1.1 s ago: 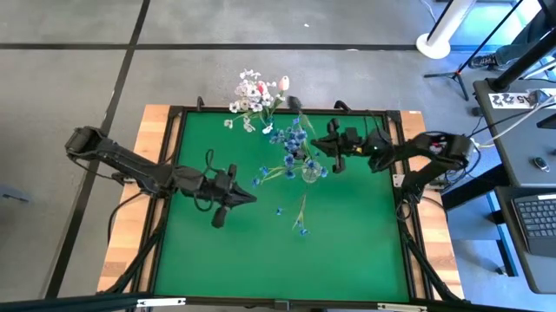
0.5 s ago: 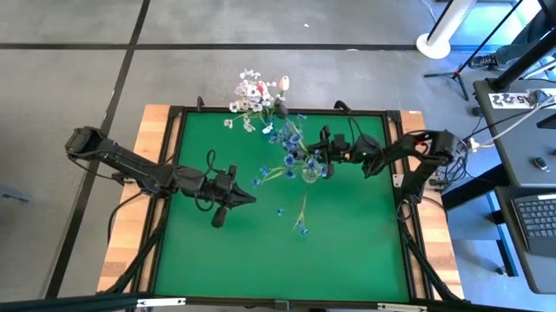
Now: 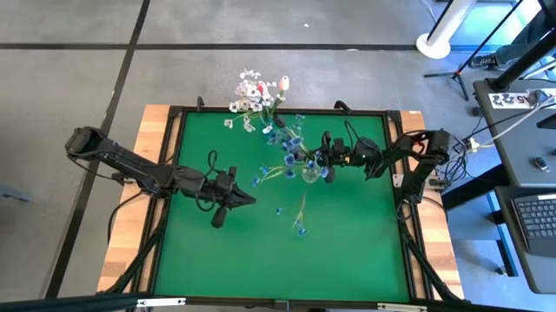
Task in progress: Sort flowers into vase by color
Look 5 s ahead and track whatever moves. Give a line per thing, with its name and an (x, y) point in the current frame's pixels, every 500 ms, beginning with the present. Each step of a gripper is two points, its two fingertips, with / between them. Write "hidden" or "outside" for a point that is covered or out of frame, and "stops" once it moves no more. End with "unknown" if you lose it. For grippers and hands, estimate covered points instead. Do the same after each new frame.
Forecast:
robot's left gripper: (255, 202)/(255, 202) (255, 202)/(255, 202) (255, 202)/(255, 202) (255, 201)/(255, 201) (256, 184)/(256, 184) (229, 162)/(229, 162) (225, 171)/(225, 171) stops
robot's right gripper: (303, 154)/(303, 154) (306, 161)/(306, 160) (311, 168)/(311, 163) (323, 171)/(322, 160) (329, 165)/(330, 157) (345, 153)/(346, 152) (350, 158)/(351, 157) stops

